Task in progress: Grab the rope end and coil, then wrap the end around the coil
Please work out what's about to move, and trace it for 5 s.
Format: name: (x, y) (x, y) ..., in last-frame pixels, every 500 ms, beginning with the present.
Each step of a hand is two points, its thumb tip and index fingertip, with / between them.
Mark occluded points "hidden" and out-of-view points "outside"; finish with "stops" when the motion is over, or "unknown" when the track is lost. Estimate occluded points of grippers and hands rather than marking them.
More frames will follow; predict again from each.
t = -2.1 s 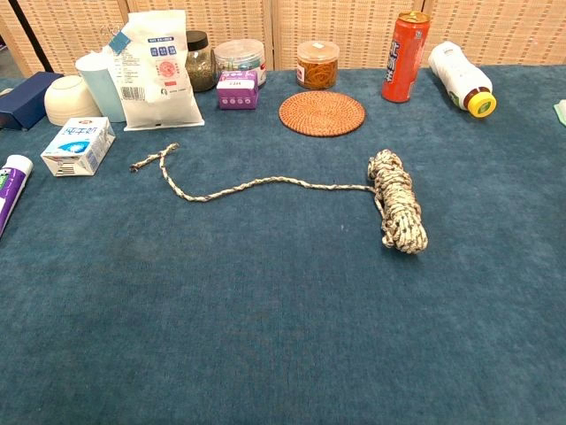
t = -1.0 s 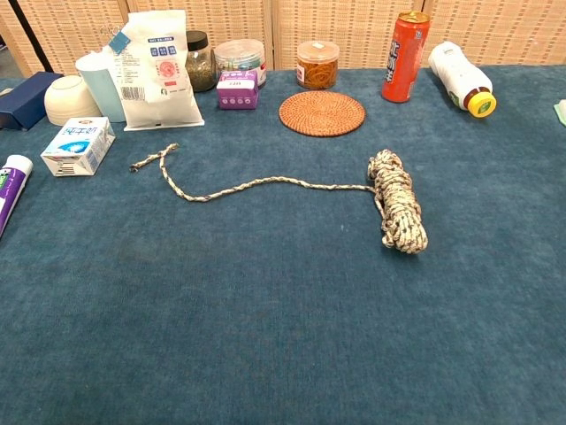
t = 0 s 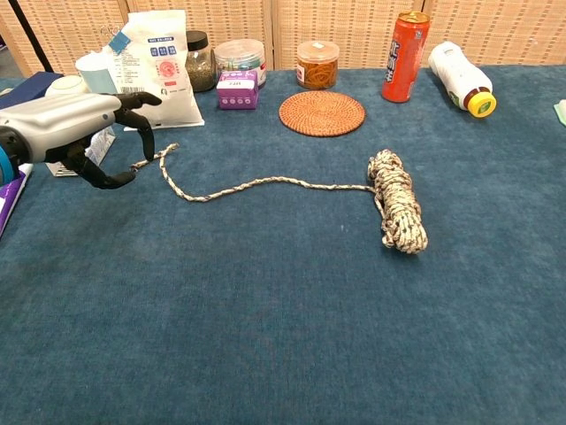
left robot hand: (134, 174)/(150, 158) (165, 182)/(177, 174) (176, 191)/(186, 184) (182, 197)/(190, 191) (185, 201)/(192, 195) (186, 201)/(191, 196) (184, 193)/(188, 189) (172, 153)/(176, 149) (166, 137)/(172, 134) (179, 150)/(185, 146) (193, 157)/(198, 154)
right robot hand: outside outside outside outside outside outside outside outside (564, 199)/(490, 86) (469, 209)/(375, 127) (434, 209)/(337, 152)

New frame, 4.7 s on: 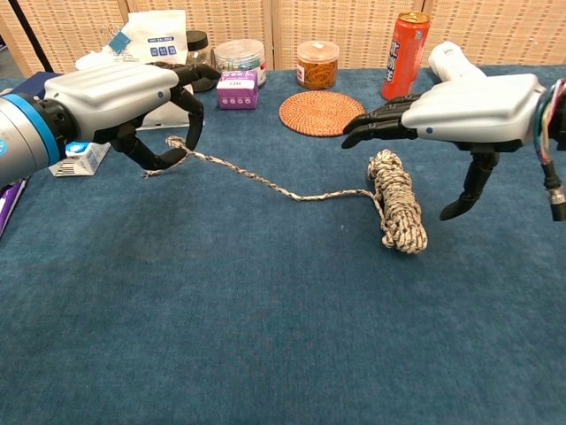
coiled beige speckled rope: (394, 200) (394, 200) (394, 200) (389, 201) (372, 191) (371, 148) (369, 115) (361, 123) (357, 144) (350, 170) (334, 191)
left robot hand: (184, 151)/(189, 148) (199, 160)/(204, 158) (199, 159)/(204, 157) (197, 155)/(202, 152) (205, 137)/(210, 134) (218, 148)/(224, 144) (233, 151)/(239, 148) (258, 119)/(264, 115) (280, 65)/(286, 61) (302, 16)/(308, 11) (297, 30)/(302, 27)
right robot hand: (442, 217)/(343, 146) (428, 204)/(333, 156) (424, 219)/(356, 190) (407, 212)/(377, 196) (388, 206)/(367, 183) (378, 167)/(367, 138) (369, 136)/(366, 102) (362, 141)/(363, 110) (358, 159)/(357, 128) (353, 186)/(348, 155) (338, 212)/(328, 178)

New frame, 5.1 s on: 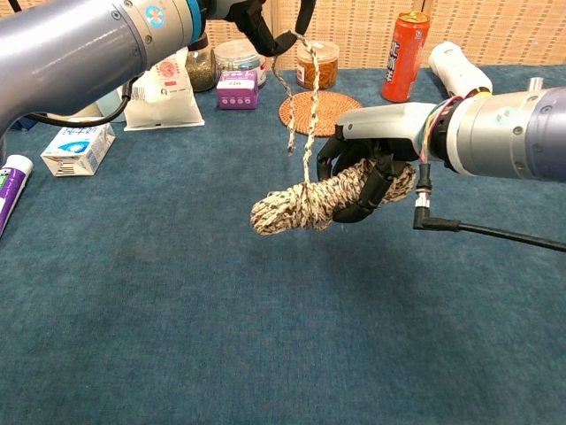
coiled beige speckled rope: (330, 195) (312, 143) (313, 98) (341, 78) (366, 92) (368, 112) (359, 124) (352, 129) (350, 124) (350, 125) (366, 106)
left robot hand: (294, 36)/(300, 33) (286, 71)/(292, 66) (272, 106)/(278, 101) (255, 130)/(261, 127) (264, 120)/(270, 117) (295, 79)/(301, 76) (314, 67)/(321, 64) (308, 74)/(313, 71) (302, 89)/(310, 83) (303, 90)/(336, 31) (274, 79)/(299, 4)
right robot hand: (334, 217)/(324, 182) (311, 167)/(312, 126) (306, 120)/(318, 81) (333, 94)/(352, 66) (357, 108)/(376, 79) (363, 132)/(369, 101) (358, 151)/(358, 113) (349, 158)/(346, 118) (345, 150)/(342, 110) (343, 149)/(341, 109) (362, 132)/(360, 91)

